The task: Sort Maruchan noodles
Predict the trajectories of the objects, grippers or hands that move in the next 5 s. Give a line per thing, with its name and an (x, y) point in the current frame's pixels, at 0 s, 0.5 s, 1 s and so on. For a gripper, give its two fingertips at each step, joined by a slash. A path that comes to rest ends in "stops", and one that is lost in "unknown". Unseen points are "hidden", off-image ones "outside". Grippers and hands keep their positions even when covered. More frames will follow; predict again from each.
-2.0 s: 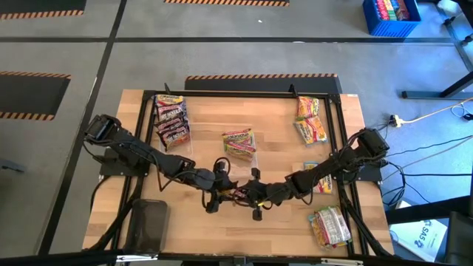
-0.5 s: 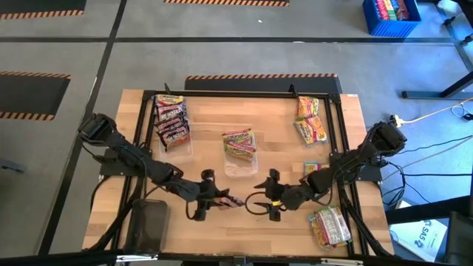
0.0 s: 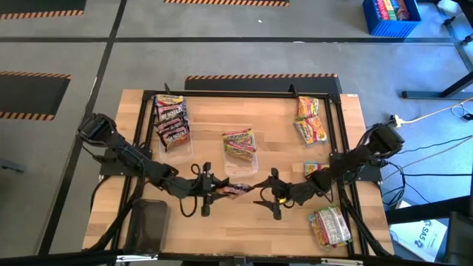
dark brown Maruchan noodle packet: (234, 190) (234, 190) (234, 193) (234, 188) (233, 188) (228, 185) (228, 188) (228, 188) (210, 171) (191, 153) (177, 141)
robot's left gripper: (230, 185)/(230, 194) (233, 185)/(232, 194) (232, 188)/(231, 198) (233, 183)/(232, 193) (231, 182)/(230, 194) (216, 176)/(215, 191) (226, 178)/(225, 191) (226, 181)/(226, 193) (223, 183)/(223, 190) (194, 157)/(196, 164) (175, 135)/(177, 141)
robot's right gripper: (253, 202)/(253, 188) (243, 203)/(243, 188) (237, 202)/(237, 187) (233, 201)/(233, 185) (231, 194)/(232, 189) (230, 191)/(230, 187) (227, 193)/(227, 189) (227, 193)/(227, 188) (228, 196)/(227, 185) (243, 206)/(241, 193) (245, 207)/(243, 194)

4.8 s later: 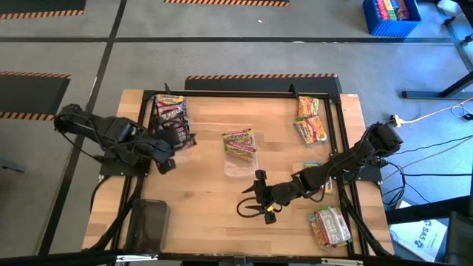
robot's left gripper: (178, 140)/(180, 147) (176, 136)/(178, 142) (177, 138)/(179, 143) (176, 135)/(179, 143) (175, 133)/(178, 142) (185, 130)/(188, 139) (209, 163)/(208, 173) (208, 177)/(207, 186) (213, 143)/(215, 151) (186, 93)/(193, 99) (179, 91)/(186, 94)
robot's right gripper: (245, 207)/(243, 194) (245, 207)/(243, 194) (245, 207)/(243, 194) (245, 207)/(243, 194) (245, 207)/(243, 194) (244, 205)/(243, 192) (248, 209)/(246, 197) (272, 187)/(273, 175) (267, 167)/(271, 156) (264, 132)/(269, 122) (256, 122)/(260, 112)

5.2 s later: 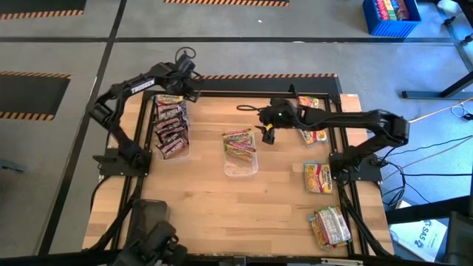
dark brown Maruchan noodle packet: (171, 113) (171, 113) (171, 113) (174, 112) (191, 112) (203, 117) (208, 130) (213, 144) (216, 158) (209, 165) (207, 174)
pink and green Maruchan noodle packet: (238, 138) (238, 138) (238, 138) (238, 138) (238, 138) (238, 138) (238, 138) (239, 142) (240, 153) stops
pink and green Maruchan noodle packet: (240, 150) (240, 150) (240, 150) (240, 150) (240, 150) (240, 150) (240, 150) (241, 152) (241, 163) stops
robot's left gripper: (181, 93)/(188, 97) (180, 100)/(187, 104) (180, 104)/(185, 107) (182, 105)/(182, 105) (201, 101)/(201, 101) (213, 107)/(213, 107) (218, 122)/(218, 122) (224, 136)/(224, 136) (227, 151)/(227, 151) (217, 153)/(217, 153) (217, 168)/(217, 168)
robot's right gripper: (255, 126)/(258, 116) (254, 130)/(256, 120) (253, 131)/(255, 121) (253, 131)/(255, 121) (253, 131)/(254, 121) (253, 131)/(255, 121) (253, 131)/(255, 121) (253, 131)/(255, 121) (250, 146)/(251, 135) (250, 159)/(250, 148) (251, 183)/(249, 172)

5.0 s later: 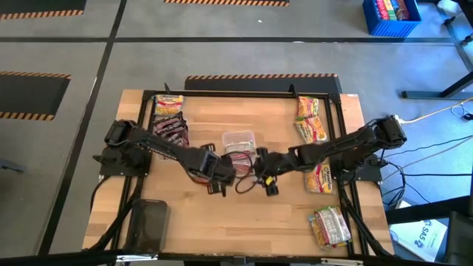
dark brown Maruchan noodle packet: (207, 174) (213, 180) (218, 183) (222, 184) (223, 185) (223, 185) (223, 185) (223, 185) (232, 194) (234, 198) (232, 200)
clear plastic container: (240, 153) (238, 149) (237, 144) (237, 138) stops
pink and green Maruchan noodle packet: (239, 152) (237, 147) (236, 142) (235, 136) stops
pink and green Maruchan noodle packet: (241, 165) (239, 161) (240, 155) (242, 148) stops
robot's left gripper: (217, 168)/(217, 168) (223, 186)/(223, 186) (230, 183)/(231, 186) (224, 187)/(224, 193) (214, 181)/(215, 187) (210, 173)/(213, 179) (213, 174)/(216, 179) (212, 178)/(214, 184) (222, 190)/(223, 196) (225, 191)/(225, 197) (217, 209)/(216, 215)
robot's right gripper: (251, 183)/(249, 172) (248, 191)/(246, 180) (252, 163)/(254, 153) (254, 177)/(254, 166) (247, 188)/(246, 177) (242, 191)/(241, 179) (240, 191)/(239, 180) (240, 190)/(240, 179) (238, 186)/(241, 173) (240, 192)/(244, 183) (238, 196)/(241, 188)

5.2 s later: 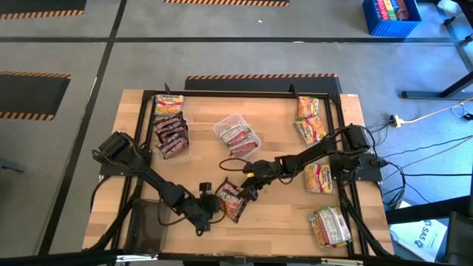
dark brown Maruchan noodle packet: (232, 199) (234, 197) (235, 194) (237, 193) (237, 194) (238, 195) (238, 196) (238, 196) (237, 196) (235, 195) (214, 182)
robot's left gripper: (219, 204)/(219, 210) (224, 197)/(224, 204) (228, 197)/(228, 203) (221, 198)/(221, 204) (228, 195)/(229, 203) (229, 190)/(230, 199) (238, 186)/(238, 197) (239, 187)/(239, 198) (238, 190)/(238, 199) (232, 193)/(232, 198) (206, 182)/(207, 188)
robot's right gripper: (238, 196)/(241, 188) (236, 201)/(239, 193) (234, 198)/(236, 190) (236, 195)/(236, 191) (235, 193)/(234, 189) (236, 200)/(235, 195) (237, 201)/(236, 196) (237, 201)/(236, 196) (237, 201)/(236, 195) (243, 204)/(240, 190) (256, 200)/(254, 185)

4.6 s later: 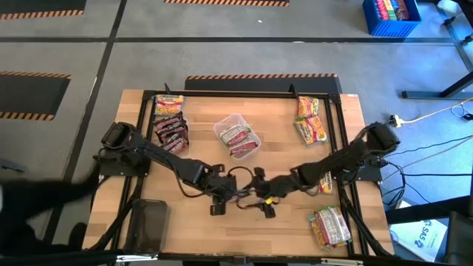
dark brown Maruchan noodle packet: (235, 195) (209, 179) (183, 156) (176, 150) (176, 147) (175, 147) (174, 150) stops
robot's left gripper: (227, 191)/(227, 197) (202, 179)/(203, 184) (176, 152)/(178, 158) (169, 148)/(171, 153) (172, 146)/(175, 150) (172, 149)/(175, 153) (168, 154)/(172, 161) (182, 148)/(186, 156) (209, 165)/(211, 173) (217, 166)/(220, 174) (224, 157)/(227, 166)
robot's right gripper: (246, 206)/(243, 191) (256, 199)/(255, 184) (256, 200)/(254, 185) (256, 200)/(254, 185) (256, 200)/(254, 185) (256, 201)/(254, 186) (256, 201)/(254, 186) (255, 198)/(254, 183) (255, 195)/(255, 179) (259, 168)/(261, 156) (244, 152)/(244, 151)

